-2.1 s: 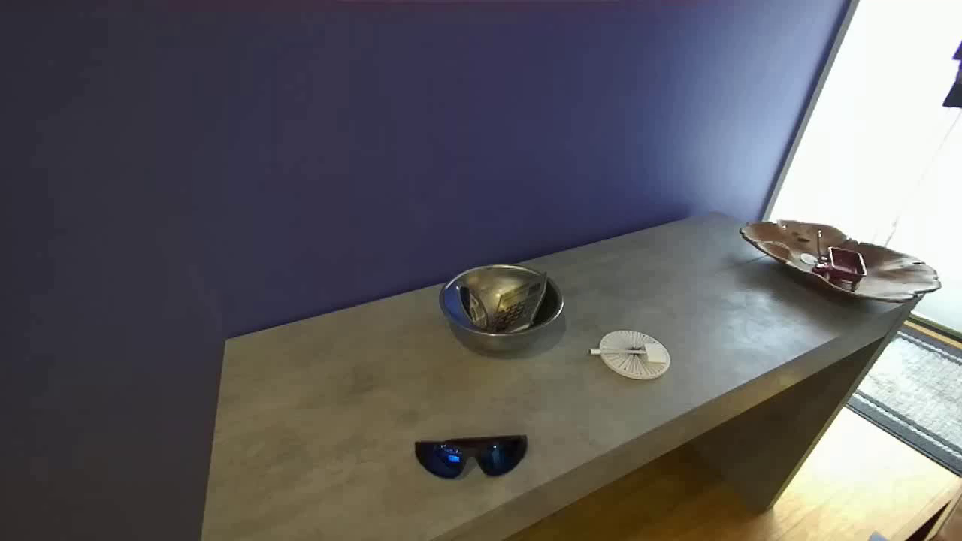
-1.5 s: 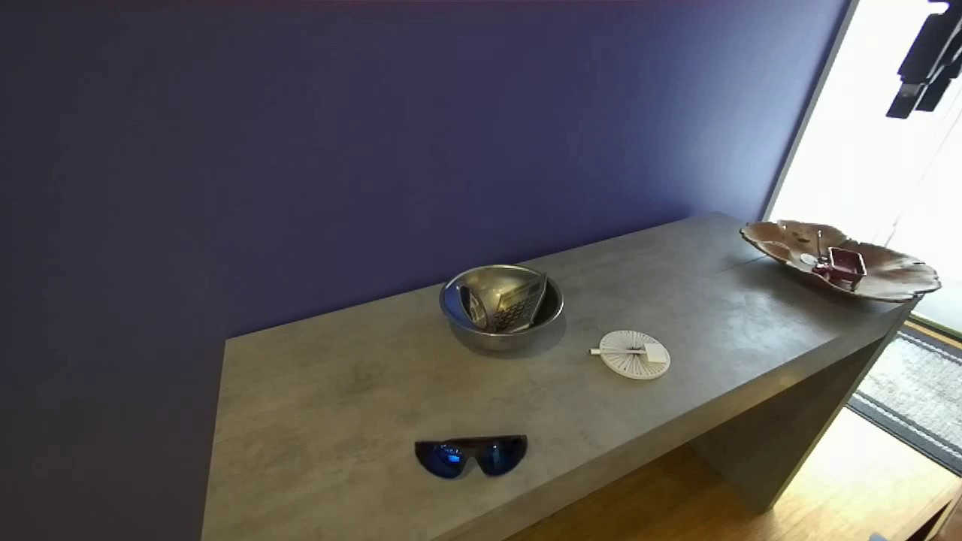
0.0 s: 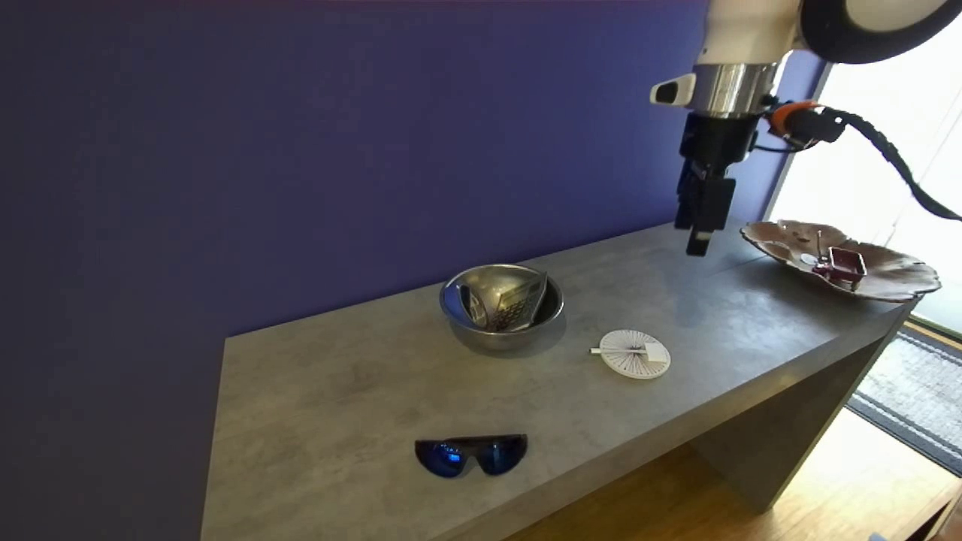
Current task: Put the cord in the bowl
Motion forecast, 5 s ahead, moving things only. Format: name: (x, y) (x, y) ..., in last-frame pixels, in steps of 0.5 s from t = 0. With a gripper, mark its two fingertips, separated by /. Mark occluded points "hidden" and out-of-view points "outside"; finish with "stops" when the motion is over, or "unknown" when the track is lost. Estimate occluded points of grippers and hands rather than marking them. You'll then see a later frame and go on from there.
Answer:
gripper: (681, 229)/(693, 254) (639, 283)/(662, 313) (630, 299)/(649, 326) (621, 329)/(631, 345) (621, 337)/(629, 352) (624, 333)/(629, 344) (619, 341)/(623, 349) stops

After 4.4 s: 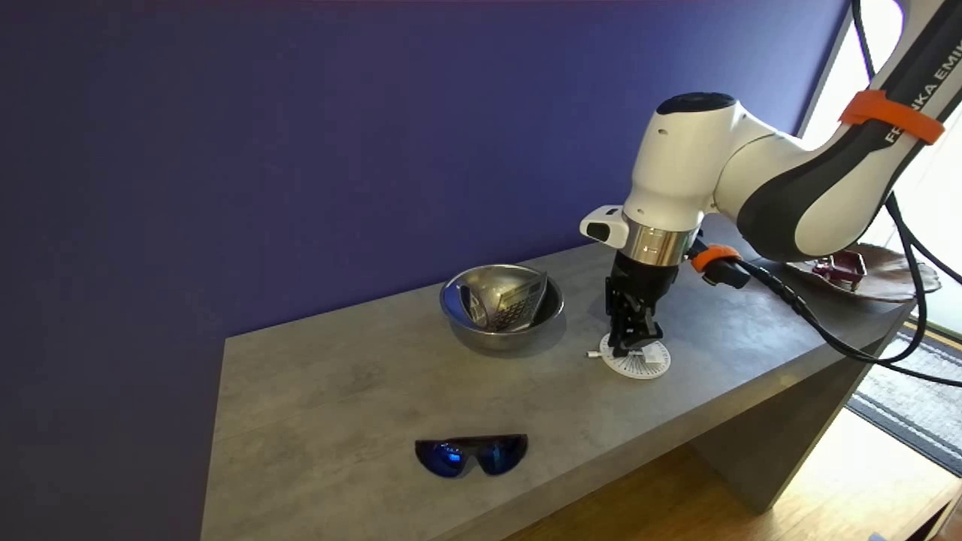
white cord: (627, 352) (627, 352) (627, 353) (627, 353) (627, 353) (626, 350) (620, 318) (609, 288) (584, 266) (531, 243) (515, 264)
gripper: (613, 346)/(618, 355) (614, 341)/(619, 352) (611, 342)/(619, 355) (606, 344)/(618, 361) (611, 346)/(621, 359) (614, 348)/(616, 352) (609, 340)/(611, 341) (590, 271)/(592, 273) (575, 261)/(576, 262) (523, 240)/(524, 241) (481, 256)/(493, 268)

